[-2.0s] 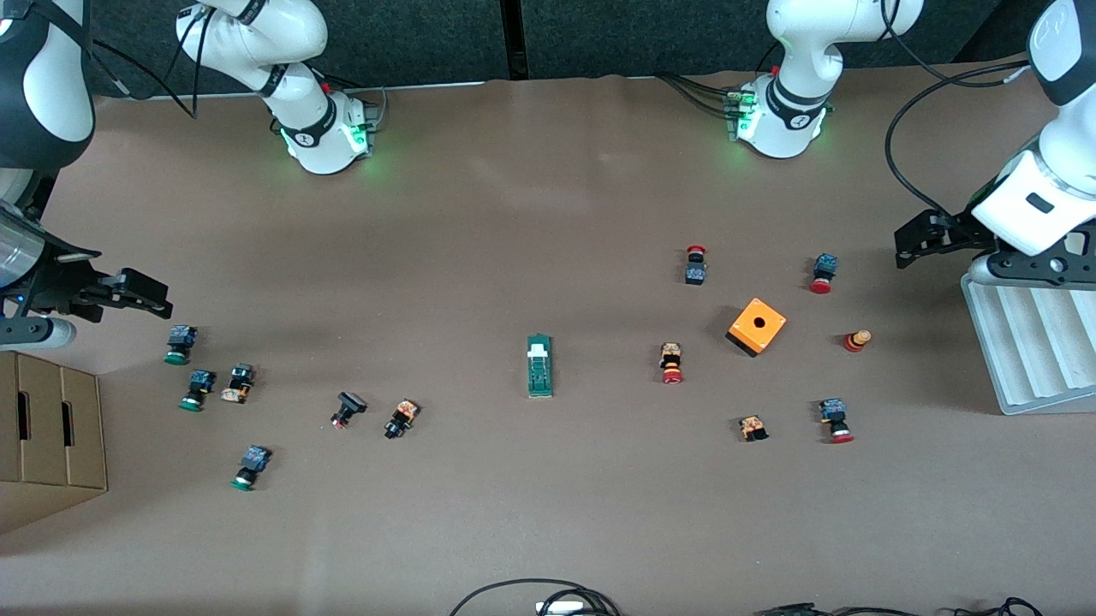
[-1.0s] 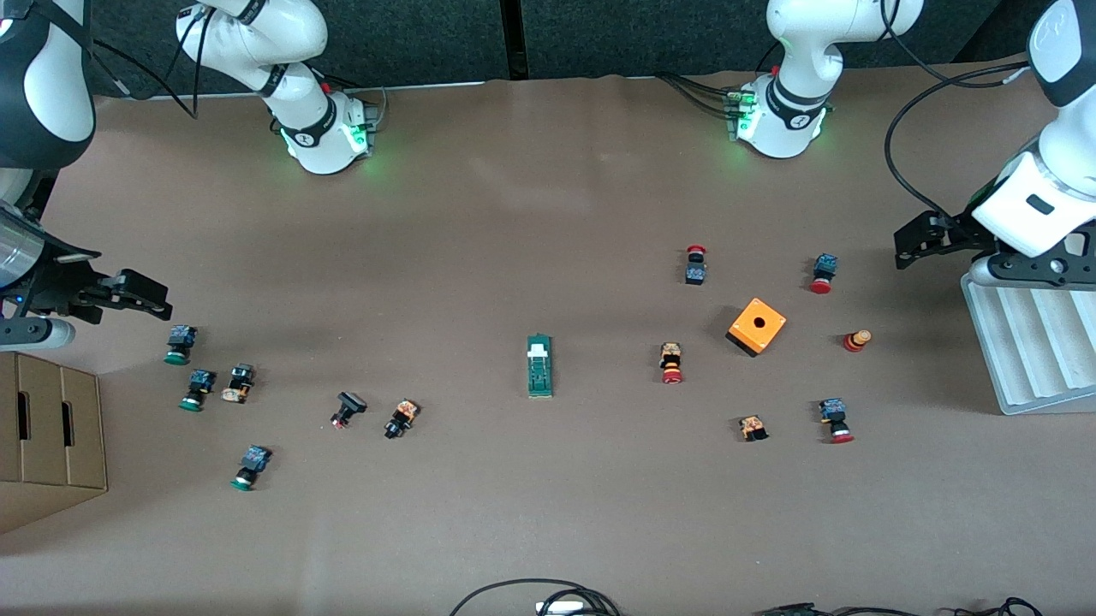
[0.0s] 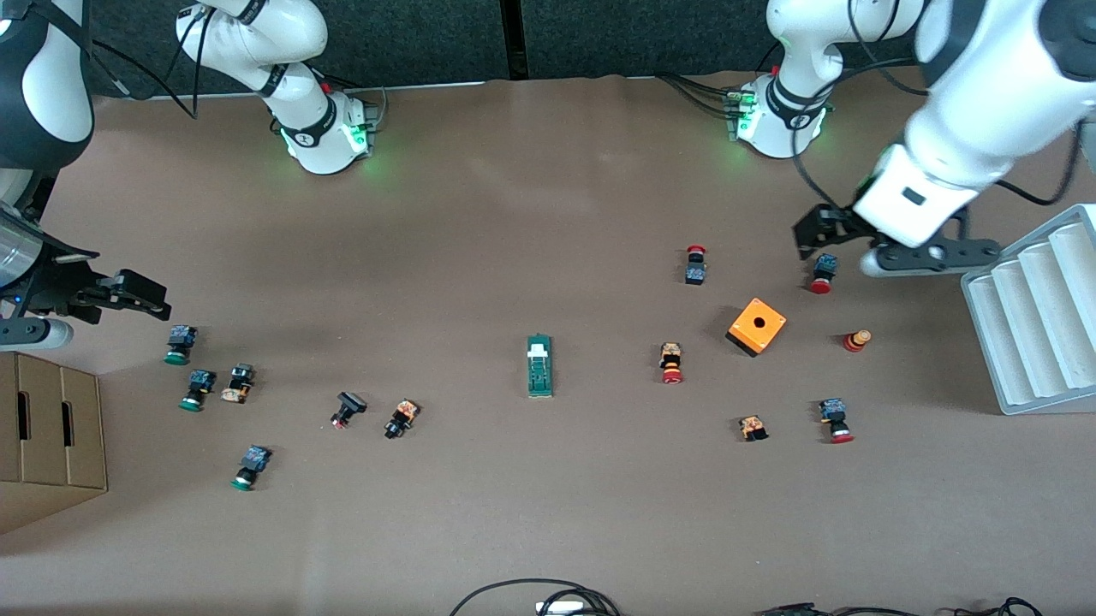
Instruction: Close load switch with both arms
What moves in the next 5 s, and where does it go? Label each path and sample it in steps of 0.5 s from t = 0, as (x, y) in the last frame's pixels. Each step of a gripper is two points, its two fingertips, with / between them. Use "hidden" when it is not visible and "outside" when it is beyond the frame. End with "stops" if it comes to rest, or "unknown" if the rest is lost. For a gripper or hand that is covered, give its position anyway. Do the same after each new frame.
robot's left gripper: (808, 256)/(874, 253) (725, 256)/(788, 247) (645, 272)/(706, 258) (566, 283)/(621, 267) (530, 293)/(582, 280) (510, 301)/(557, 293) (505, 308)/(550, 304) (514, 322)/(558, 317) (510, 326)/(553, 323) (517, 337)/(556, 334) (520, 343)/(555, 342)
robot's right gripper: (103, 318)/(166, 314) (103, 318)/(166, 314) (102, 318)/(166, 315) (102, 318)/(166, 315) (102, 319)/(166, 316) (102, 319)/(166, 316) (100, 319)/(164, 316) (109, 323)/(172, 320) (141, 329)/(203, 323) (214, 352)/(270, 346) (339, 372)/(389, 382)

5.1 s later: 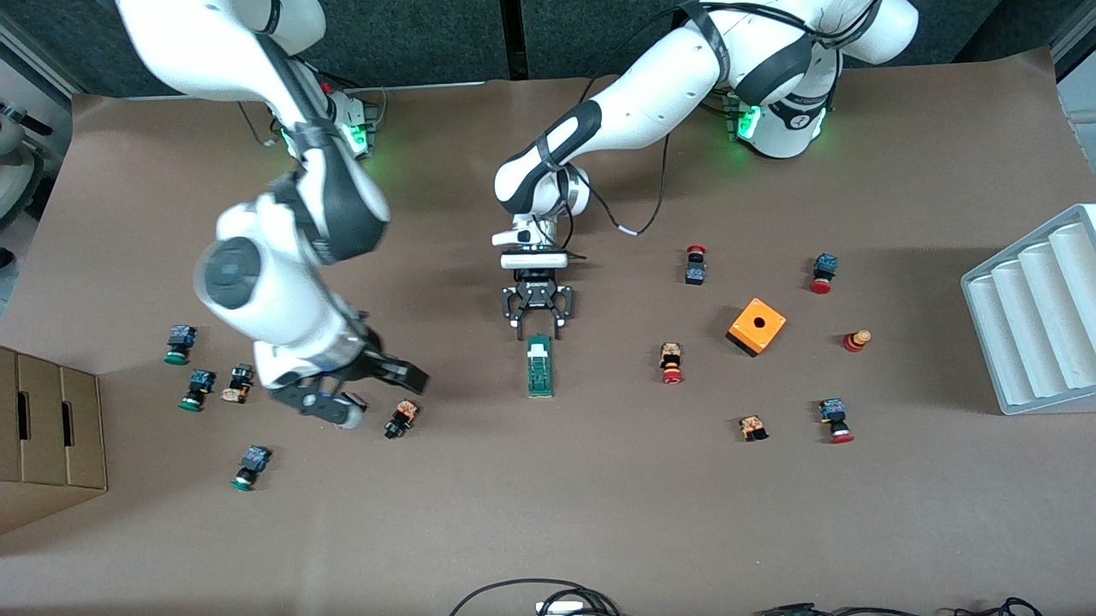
robot's right gripper: (373, 372)/(420, 388) (469, 367)/(495, 404) (524, 361)/(536, 401) (524, 352)/(533, 387) (534, 337)/(541, 369) (536, 335)/(543, 365) (536, 339)/(542, 366) (537, 341)/(542, 366) stops

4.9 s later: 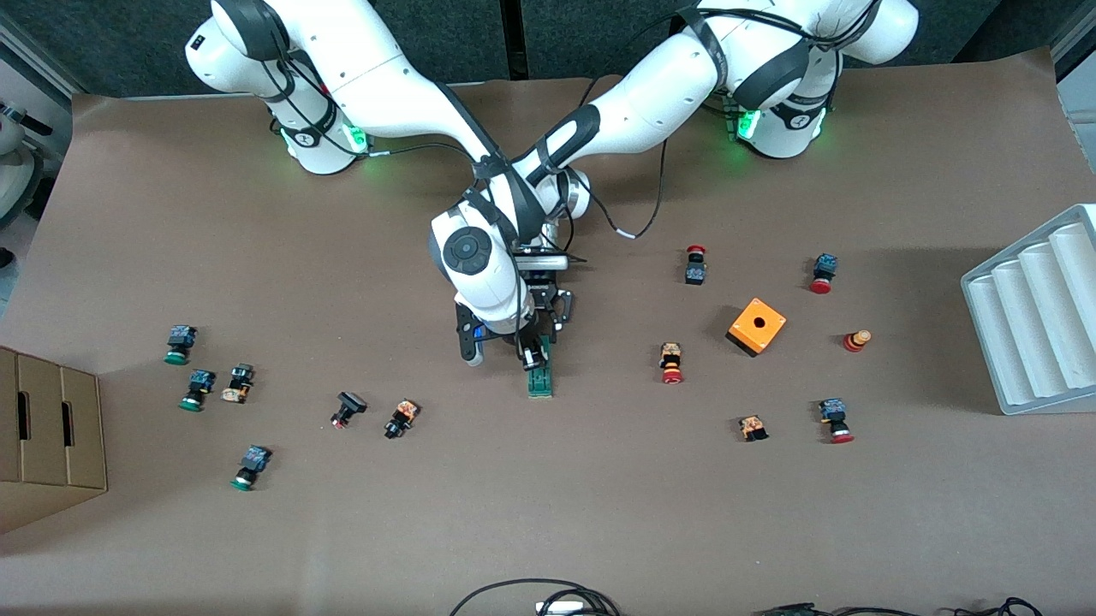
white-handled load switch lever: (538, 358) (538, 361) (538, 364) (538, 369) (538, 377) (538, 384) stops
robot's right gripper: (538, 348)/(542, 364) (538, 353)/(541, 365) (541, 356)/(543, 365) (541, 361)/(543, 369) (538, 368)/(539, 376) (539, 378)/(540, 387) (536, 384)/(537, 395) (536, 386)/(537, 397) (537, 388)/(538, 398) (537, 388)/(538, 399) (537, 385)/(539, 408)

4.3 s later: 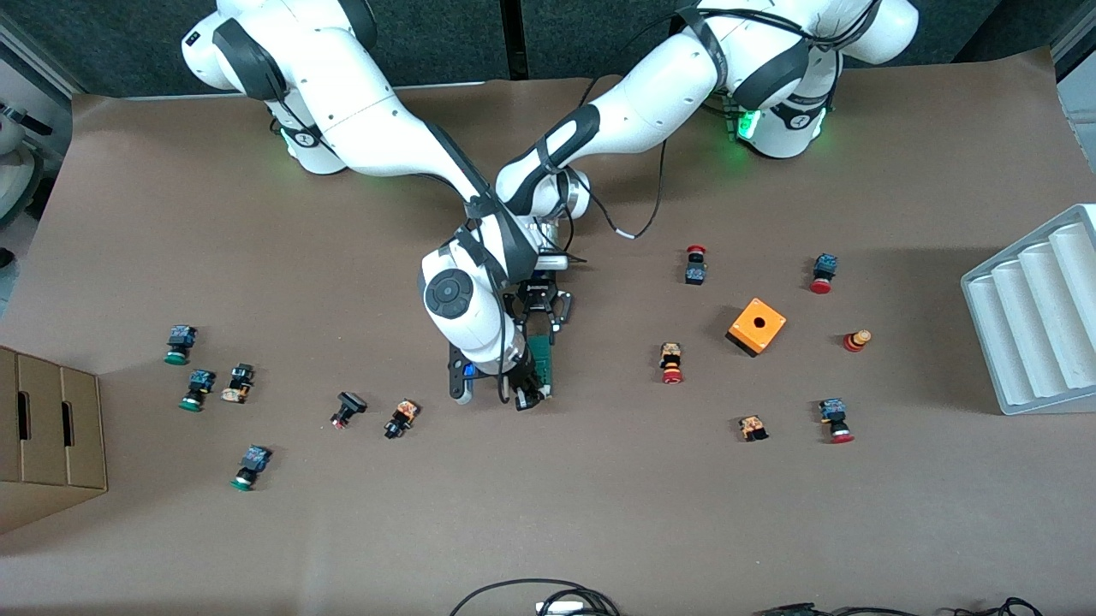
robot's left gripper: (526, 348)/(551, 348) (526, 348)/(551, 348) (526, 349)/(550, 348) (515, 345)/(558, 344) (516, 341)/(559, 338) (515, 327)/(556, 324) (520, 304)/(557, 305) (530, 285)/(565, 294) (566, 278)/(609, 296) (651, 259)/(709, 277) (739, 261)/(809, 270)
robot's right gripper: (537, 388)/(538, 398) (537, 389)/(539, 401) (527, 385)/(529, 422) (466, 367)/(484, 412) (331, 322)/(369, 351) (188, 301)/(240, 307) (156, 292)/(217, 292) (140, 296)/(203, 296) (128, 295)/(191, 293) stops

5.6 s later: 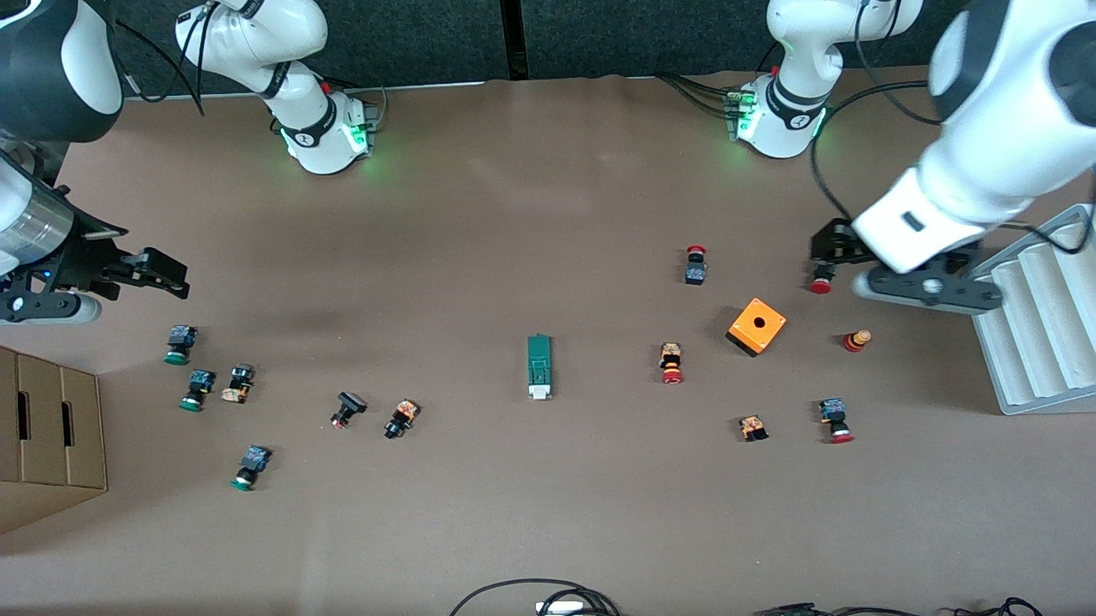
robot's left gripper: (820, 270)/(892, 281) (896, 266)/(968, 268) (918, 284)/(988, 291) (906, 289)/(976, 297) (908, 289)/(978, 296) (920, 287)/(990, 293) (934, 287)/(1005, 291) (939, 283)/(1009, 287) (942, 285)/(1010, 287) (963, 290)/(1035, 290) (977, 270)/(1049, 265)

